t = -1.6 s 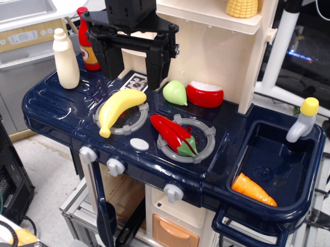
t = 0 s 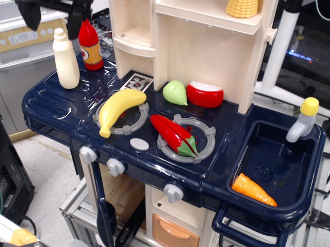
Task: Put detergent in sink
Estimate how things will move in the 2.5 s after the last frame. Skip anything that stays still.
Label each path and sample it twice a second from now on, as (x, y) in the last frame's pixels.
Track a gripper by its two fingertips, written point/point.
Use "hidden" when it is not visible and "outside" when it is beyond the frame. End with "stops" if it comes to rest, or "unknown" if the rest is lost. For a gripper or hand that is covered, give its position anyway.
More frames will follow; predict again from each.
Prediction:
cream detergent bottle: (66, 62) (66, 62) (66, 62) (76, 62) (138, 64) (200, 66)
black robot gripper: (34, 30)/(73, 39) (34, 42)/(68, 50) (44, 52)/(75, 60) (61, 60)/(85, 63) (121, 63)/(150, 62) (180, 66)/(215, 60)

